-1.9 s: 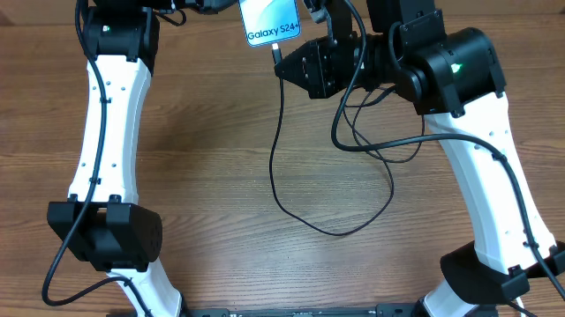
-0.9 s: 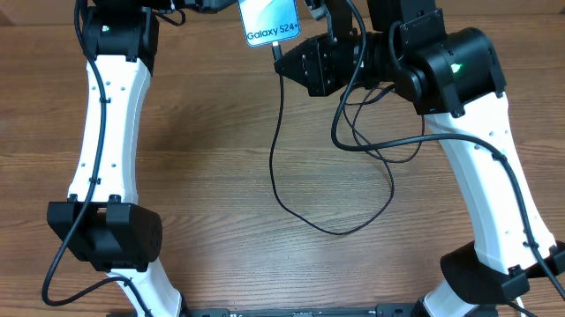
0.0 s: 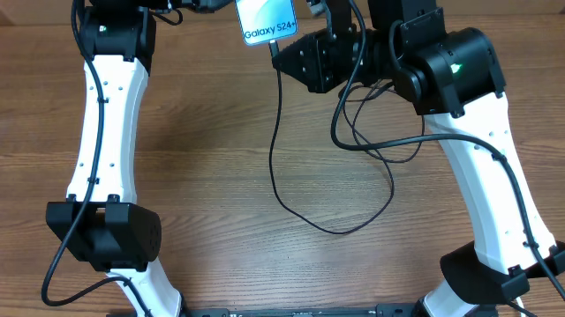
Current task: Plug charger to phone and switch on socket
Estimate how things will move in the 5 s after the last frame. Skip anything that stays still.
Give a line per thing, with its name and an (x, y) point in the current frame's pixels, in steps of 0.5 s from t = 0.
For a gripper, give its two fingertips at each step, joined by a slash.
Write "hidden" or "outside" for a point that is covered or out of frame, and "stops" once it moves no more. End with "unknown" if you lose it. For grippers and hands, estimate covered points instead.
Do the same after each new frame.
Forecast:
Galaxy smartphone: (264, 4) (264, 5) (267, 20) (259, 31) (277, 72) (278, 106) (273, 115) (269, 120) (265, 124) stops
black charging cable: (358, 140) (358, 141) (357, 144) (357, 148) (358, 157) (358, 164) stops
robot's left gripper: outside outside (266, 7)/(266, 7) (262, 21)/(262, 21) (281, 77)/(282, 77) (279, 107)/(279, 107) (272, 118)/(272, 118) (263, 121)/(270, 119) (244, 124)/(264, 121) (214, 84)/(251, 77) (133, 53)/(192, 48)
robot's right gripper: (275, 64)/(278, 63) (271, 72)/(286, 64) (301, 72)/(328, 67) (330, 67)/(361, 66) (335, 71)/(367, 70) (336, 76)/(368, 76) (337, 74)/(369, 73) (335, 74)/(370, 73) (355, 74)/(400, 80) (468, 60)/(518, 85) (530, 89)/outside

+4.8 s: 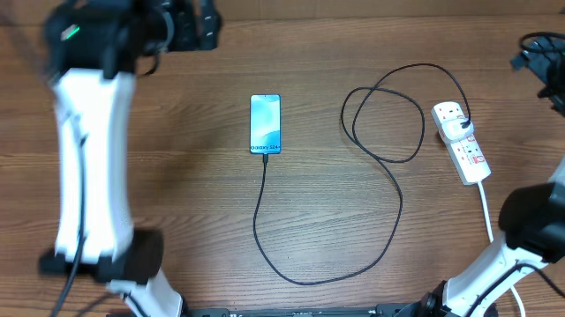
robot's left gripper: (160, 28)/(213, 24) (136, 73)/(191, 67) stops
robot's right gripper: (518, 76)/(561, 108) (530, 101)/outside (516, 120)/(551, 151) (504, 131)/(539, 163) (498, 119)/(536, 150) (483, 130)/(517, 159) (489, 129)/(526, 155) (482, 143)/(518, 166) (478, 141)/(514, 165) (475, 143)/(511, 167) (476, 145)/(511, 171)

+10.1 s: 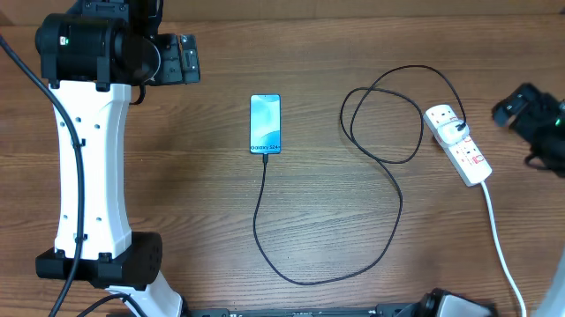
robot's left gripper: (135, 71)/(191, 65) (135, 71)/(191, 65) (135, 71)/(191, 65) (135, 71)/(191, 65) (135, 71)/(190, 65) (135, 71)/(191, 65) (136, 71)/(192, 65) (136, 71)/(192, 65) (136, 71)/(192, 65) (136, 71)/(192, 65) (148, 82)/(201, 76)
robot's right gripper: (486, 119)/(537, 150) (454, 179)/(512, 204) (449, 179)/(505, 203) (436, 170)/(494, 179) (403, 176)/(455, 168) (400, 177)/(450, 171) stops

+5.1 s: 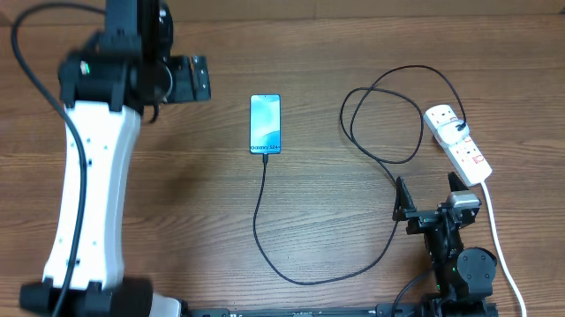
robot's left gripper: (153, 90)/(204, 84) (151, 140)/(202, 139) (160, 179)/(207, 183) (166, 178)/(211, 184) (148, 186)/(196, 186) (143, 188)/(190, 184) (141, 187)/(189, 184) (136, 189)/(184, 184) stops

